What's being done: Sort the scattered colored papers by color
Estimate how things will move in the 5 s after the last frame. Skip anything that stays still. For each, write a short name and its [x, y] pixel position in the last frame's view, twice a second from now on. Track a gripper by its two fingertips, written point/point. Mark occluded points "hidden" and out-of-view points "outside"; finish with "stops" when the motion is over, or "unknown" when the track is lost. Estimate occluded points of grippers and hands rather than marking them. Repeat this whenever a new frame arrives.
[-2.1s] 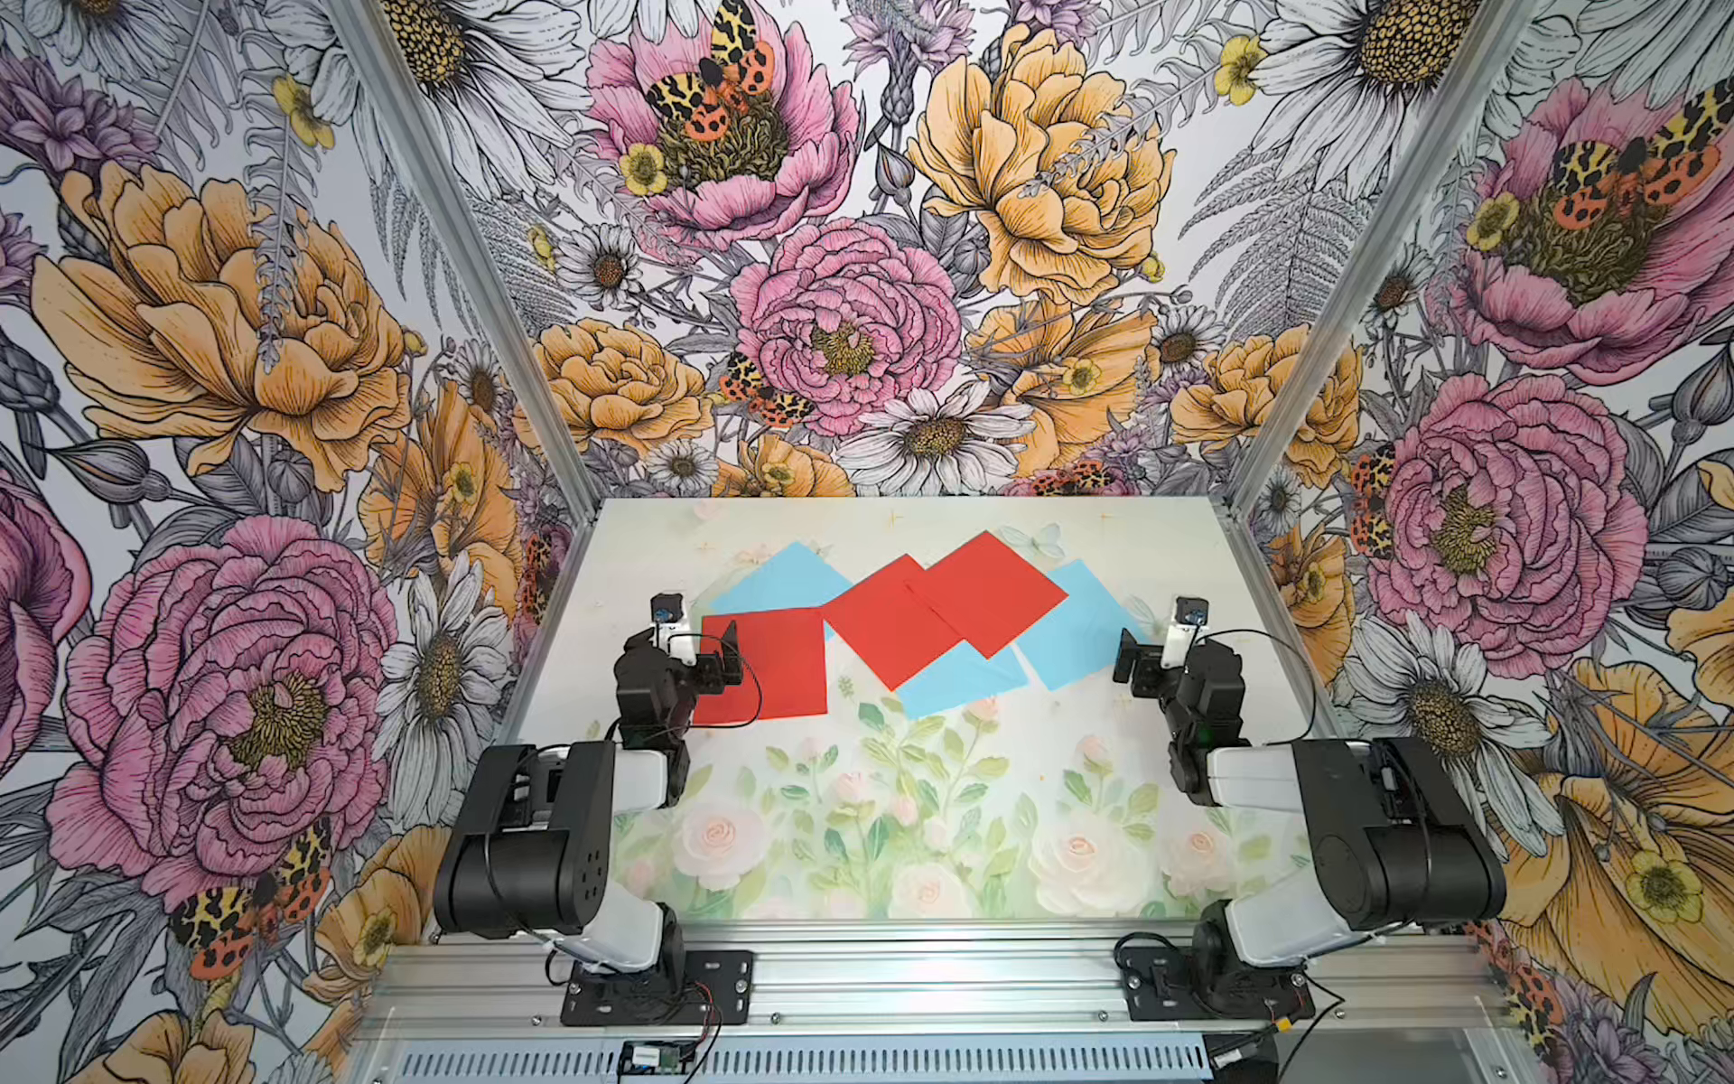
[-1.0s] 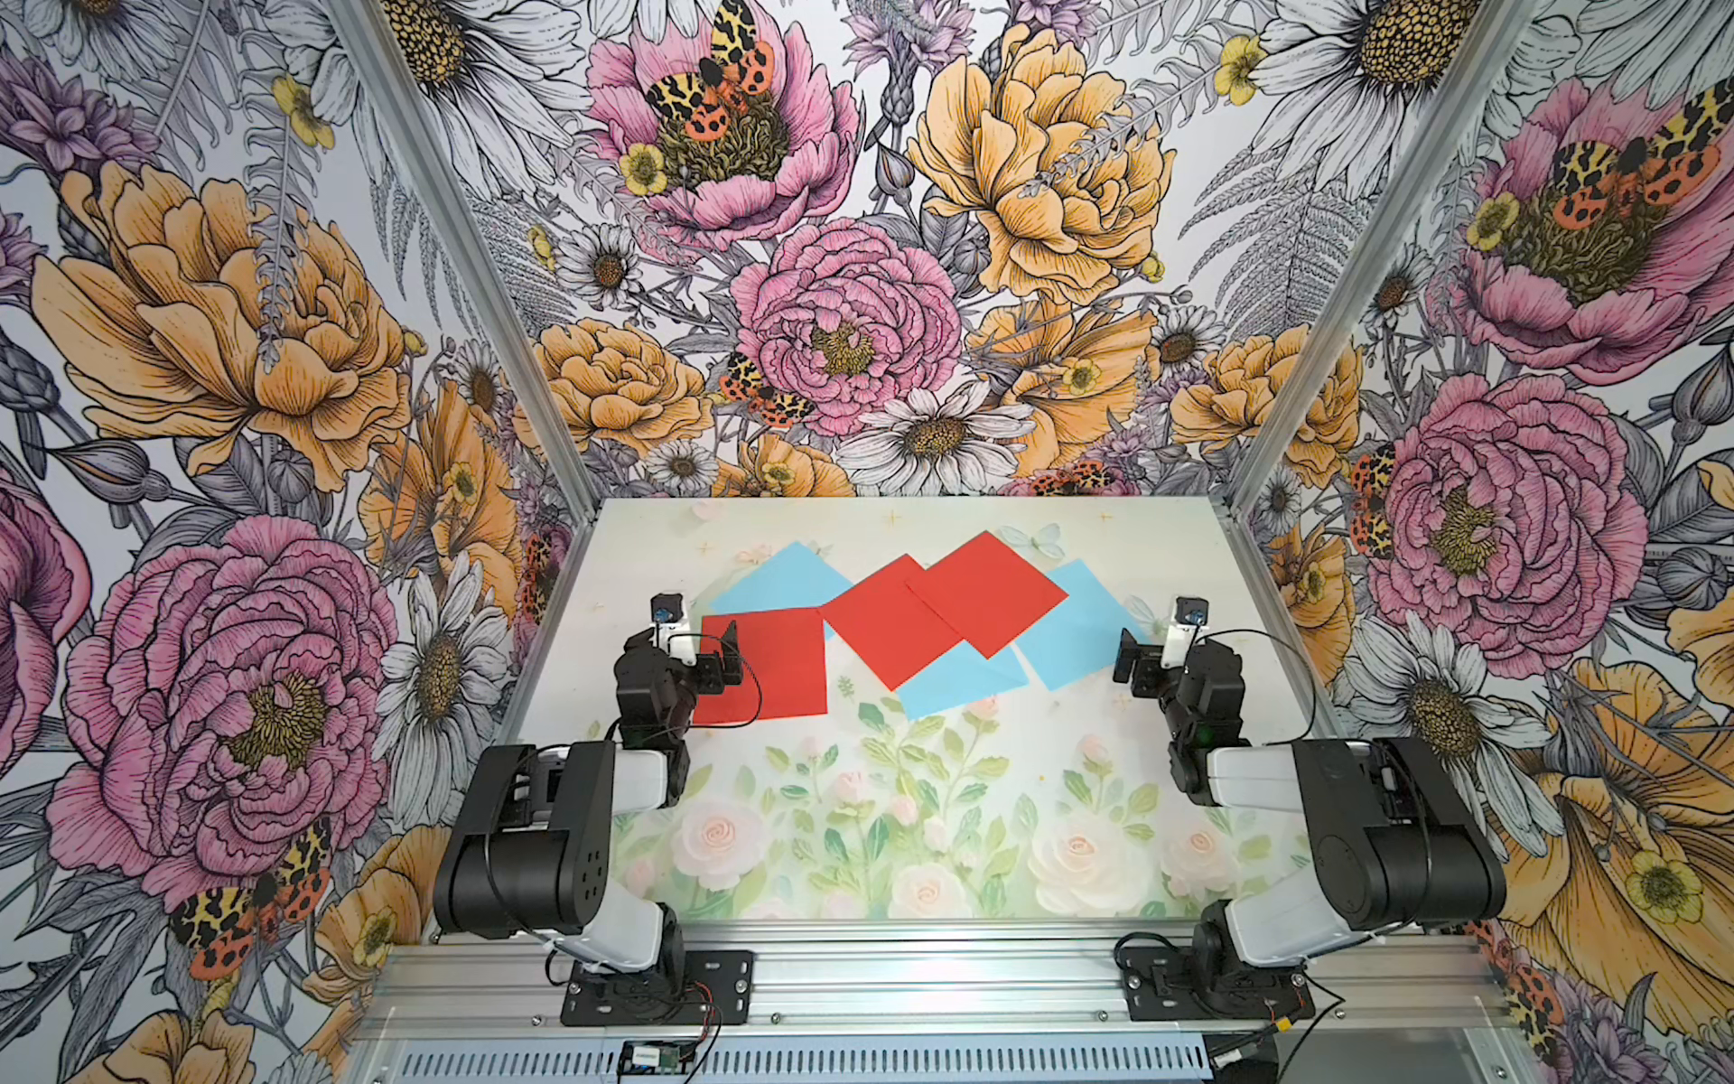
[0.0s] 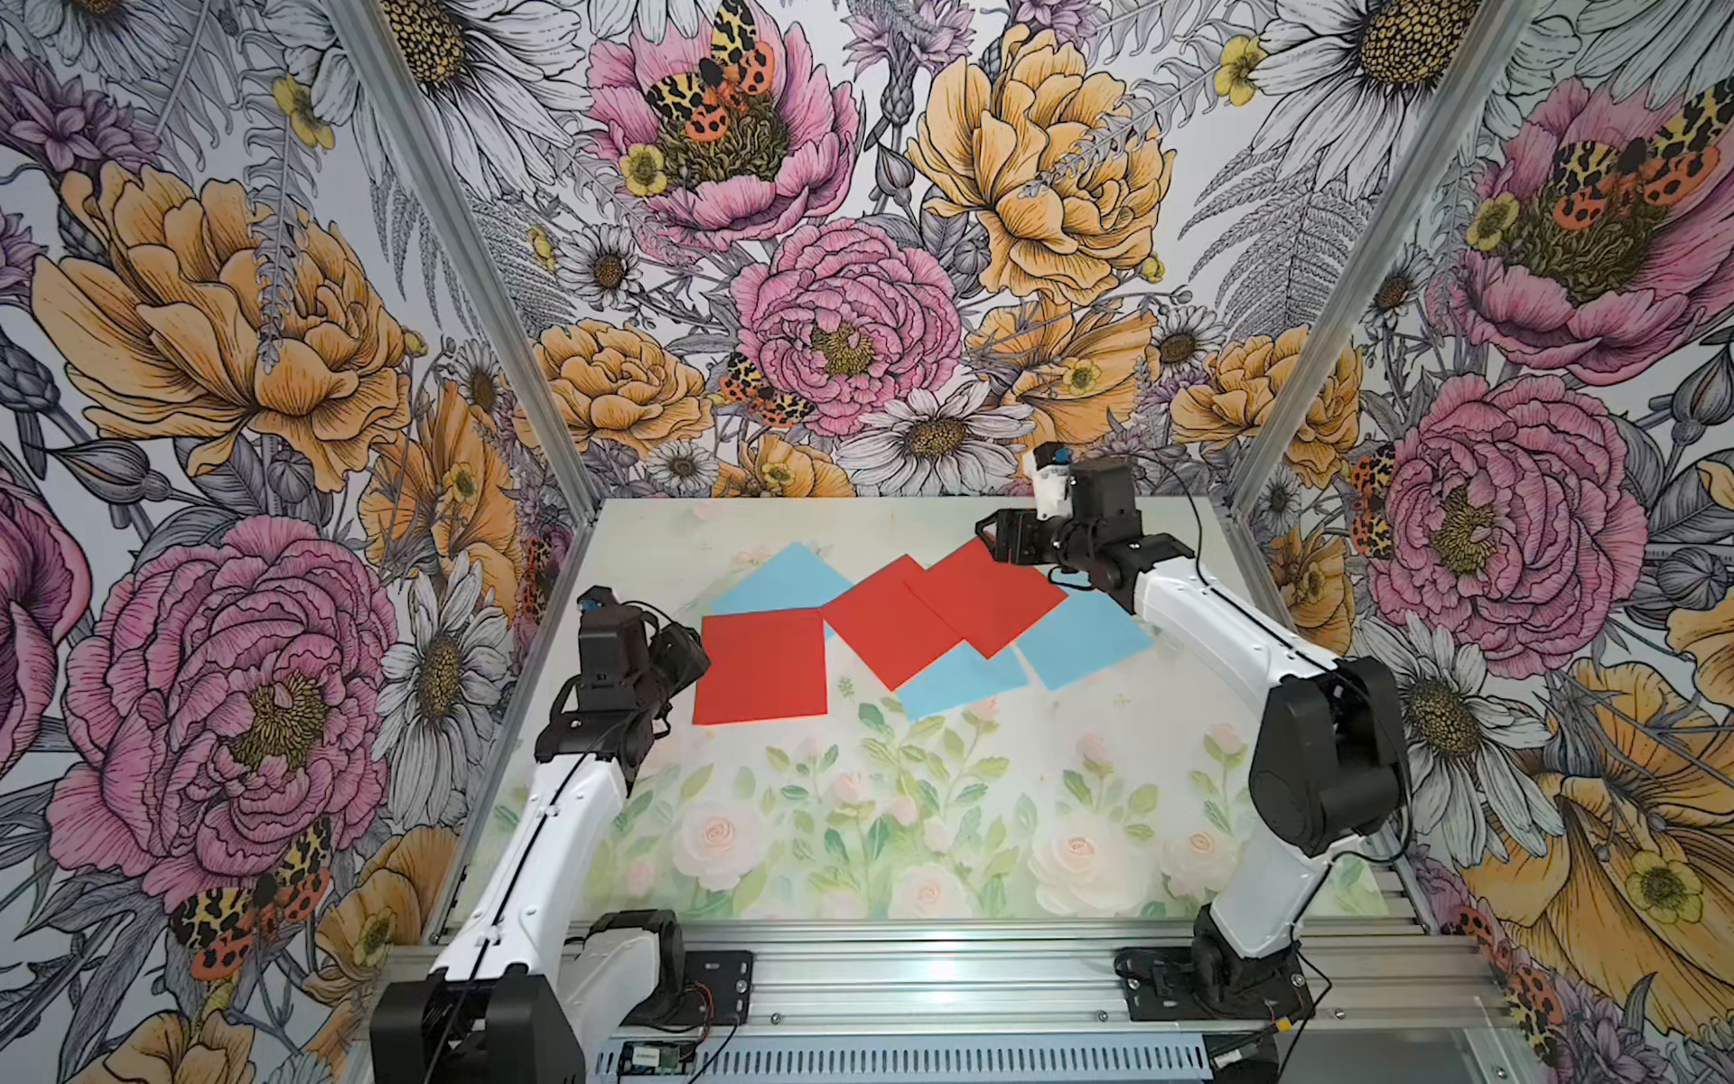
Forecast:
left gripper: [650, 618]/[704, 650] [653, 691]/[702, 721] [665, 690]/[709, 719] [678, 689]/[716, 717] [696, 688]/[729, 715] [704, 705]/[734, 729] [710, 680]/[740, 702] [705, 676]/[735, 697] stops
right gripper: [978, 526]/[994, 550] [818, 612]/[829, 623] [816, 620]/[826, 630] stops

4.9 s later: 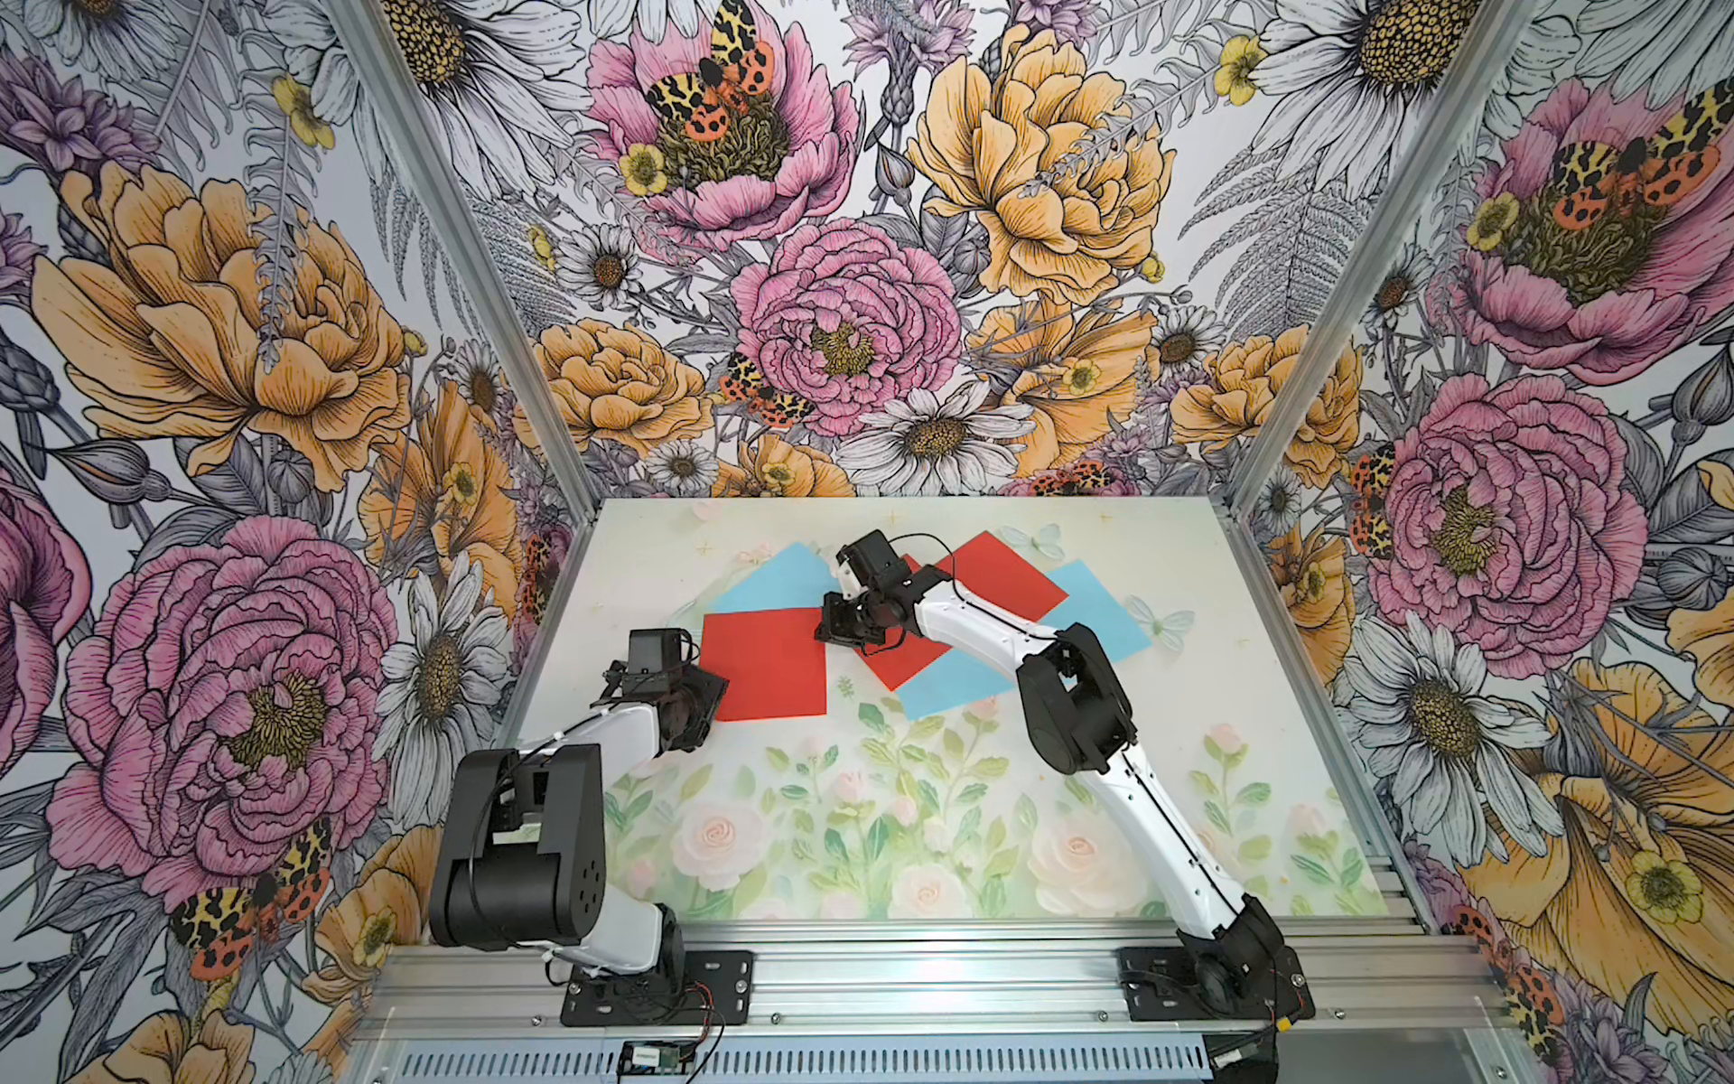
red square paper: [761, 664] [761, 664] [761, 667] [810, 664] [845, 751] [826, 783] [805, 780] [806, 787] [807, 797] stops
left gripper: [699, 675]/[726, 686] [713, 683]/[729, 691] [721, 683]/[729, 688] [775, 637]/[783, 642] [786, 712]/[793, 716] [768, 736]/[774, 739] stops
right gripper: [816, 631]/[824, 640] [816, 631]/[824, 640] [813, 629]/[821, 637] [927, 531]/[935, 542] [942, 603]/[950, 612] [932, 649]/[940, 657] [910, 673]/[918, 681] [894, 671]/[902, 679] [881, 656]/[889, 664] [862, 694]/[868, 702] [852, 734]/[860, 740]

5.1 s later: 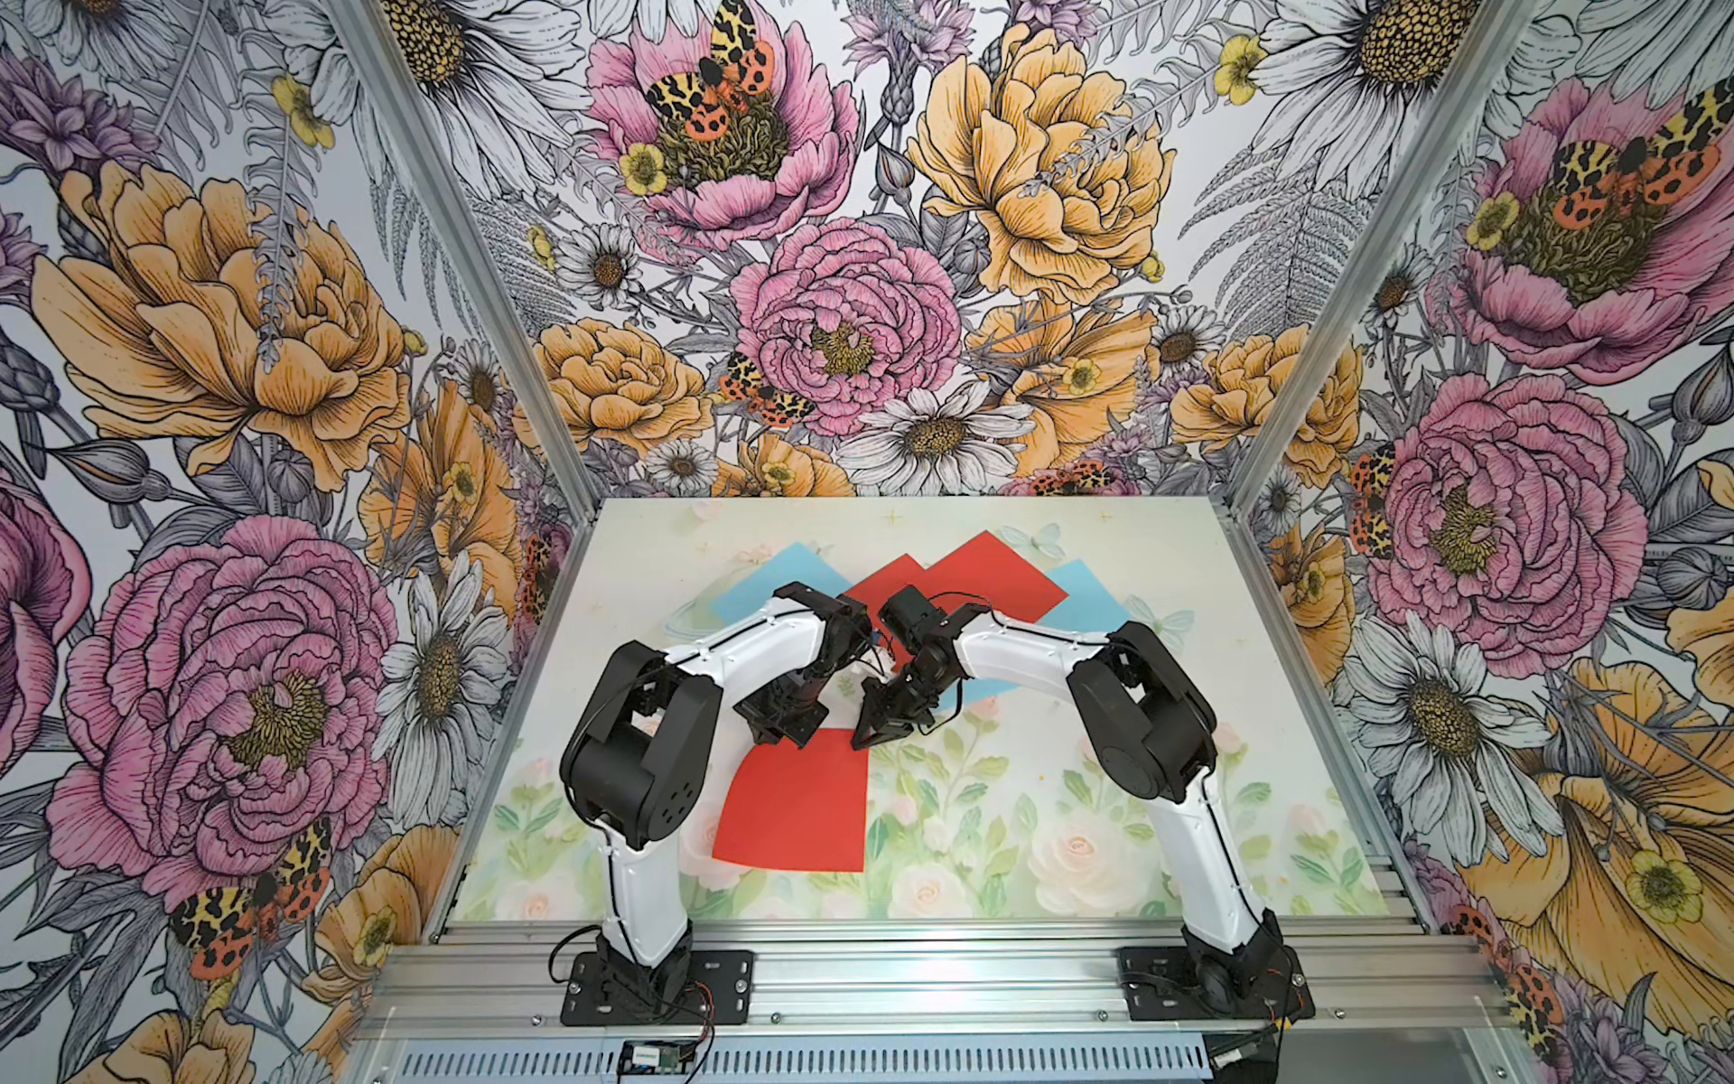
left gripper: [756, 737]/[761, 740] [753, 737]/[761, 743] [732, 683]/[775, 702] [748, 612]/[797, 637] [779, 584]/[815, 610] [807, 558]/[832, 583] [810, 563]/[835, 587] [813, 568]/[837, 592] [816, 575]/[839, 596] stops
right gripper: [851, 743]/[859, 748] [853, 745]/[862, 751] [853, 745]/[862, 751] [864, 694]/[870, 702] [893, 634]/[900, 642] [913, 583]/[921, 591] [928, 593]/[936, 601] [941, 603]/[950, 611] stops

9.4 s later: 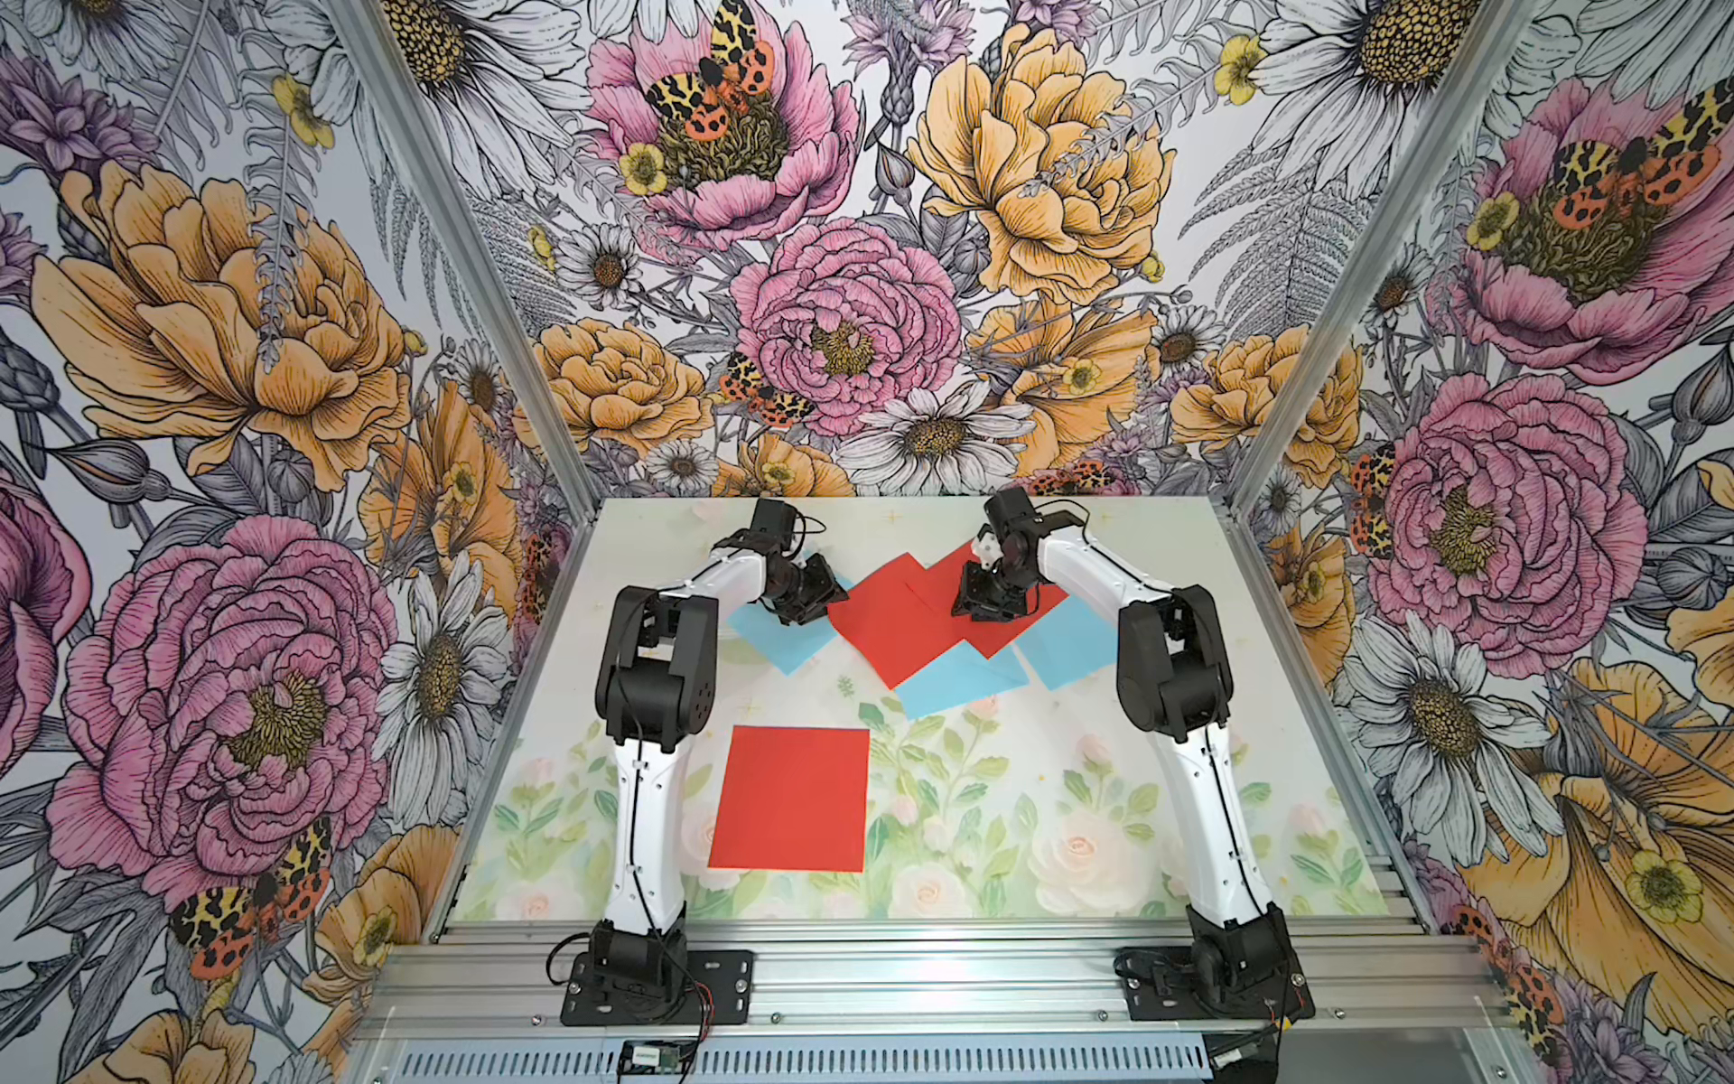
red square paper: [897, 621] [899, 619] [901, 616] [871, 606] [871, 683] [953, 733] [901, 817] [843, 798] [827, 794] [816, 796] [805, 797]
left gripper: [840, 591]/[848, 596] [840, 583]/[847, 589] [840, 576]/[846, 582] [834, 562]/[840, 568] [886, 616]/[891, 621] [917, 669]/[922, 674] [856, 739]/[861, 741] [806, 719]/[812, 722] [788, 715]/[793, 718] [775, 717]/[780, 720] [767, 718]/[772, 721]
right gripper: [951, 610]/[959, 615] [951, 593]/[959, 600] [951, 576]/[959, 584] [958, 551]/[966, 560] [964, 583]/[972, 591] [962, 589]/[970, 597] [964, 604]/[972, 612] [922, 672]/[930, 680] [887, 703]/[895, 709] [862, 720]/[871, 727] [842, 732]/[850, 738]

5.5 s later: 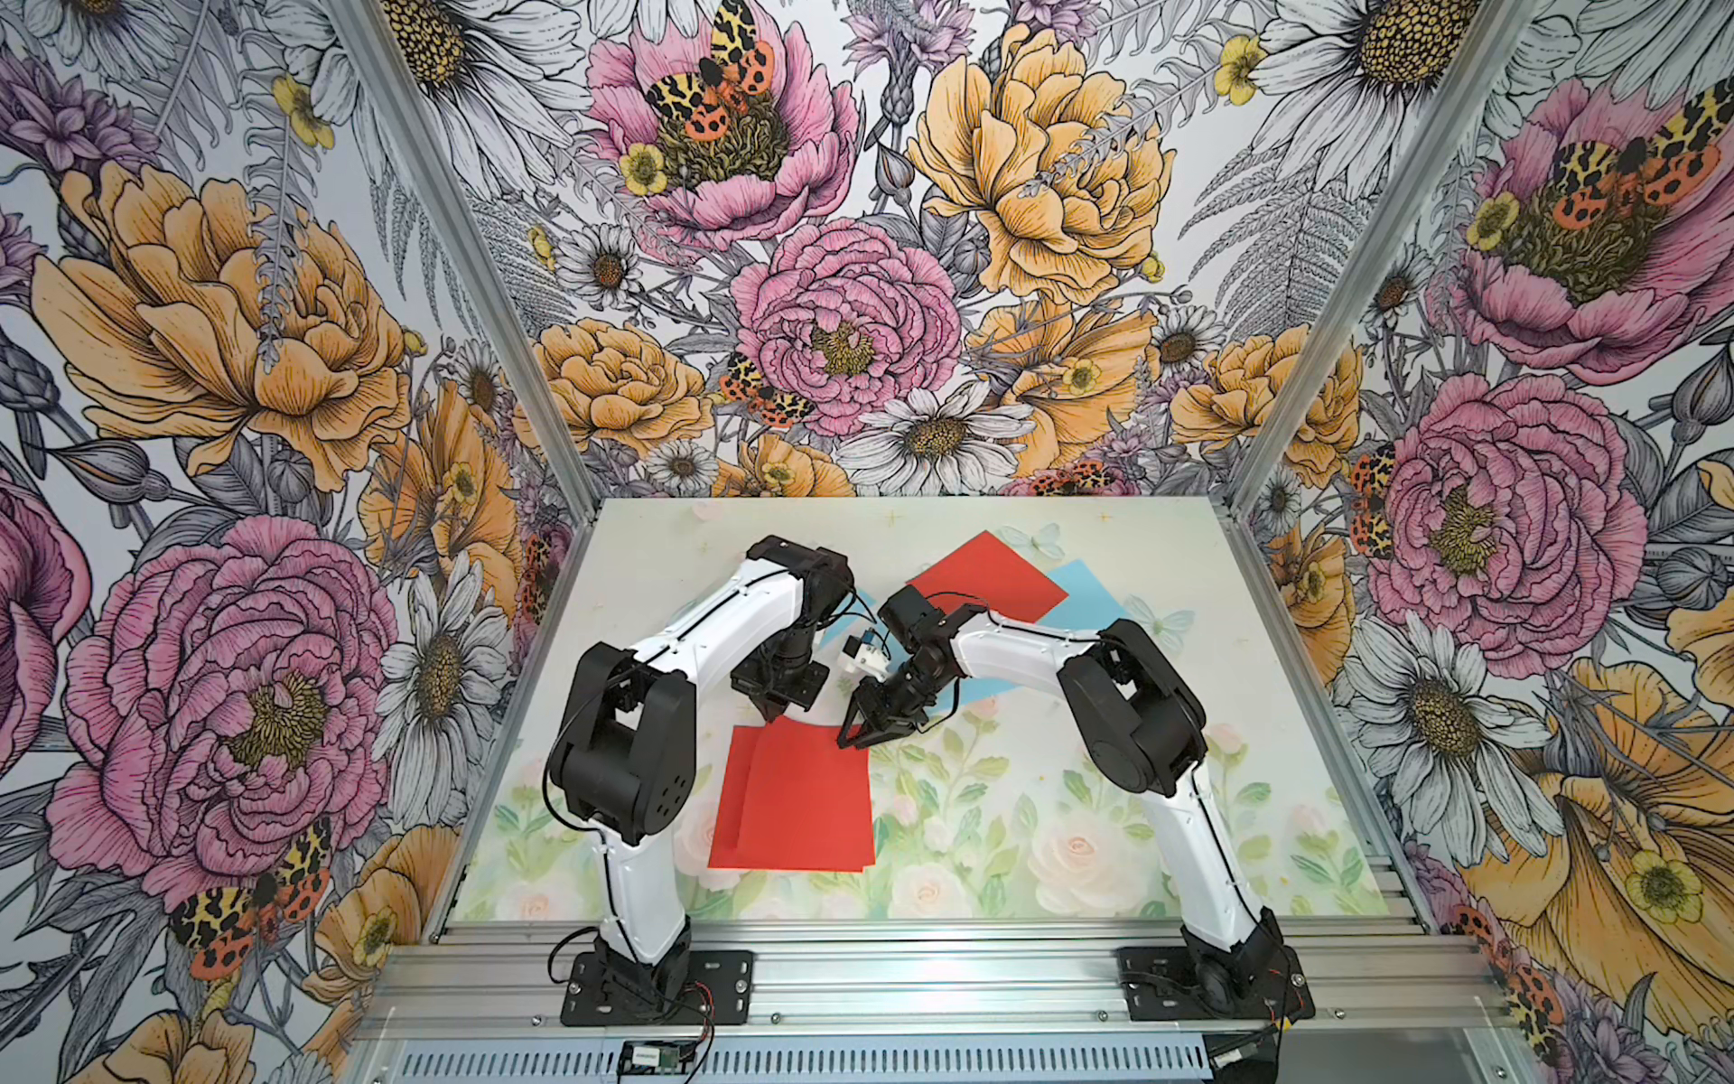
left gripper: [767, 718]/[772, 721] [756, 710]/[761, 713] [752, 709]/[758, 712] [745, 701]/[759, 709] [750, 666]/[782, 683] [797, 598]/[835, 612] [843, 540]/[885, 550] [879, 545]/[916, 556] [889, 566]/[916, 580] [893, 566]/[918, 580] [905, 565]/[927, 577]
right gripper: [837, 740]/[845, 745] [837, 740]/[845, 745] [837, 740]/[845, 745] [837, 740]/[845, 745] [849, 717]/[857, 723] [883, 648]/[891, 655] [921, 584]/[929, 593] [979, 563]/[987, 571] [1005, 577]/[1013, 585] [1023, 579]/[1031, 587] [1030, 580]/[1038, 588]

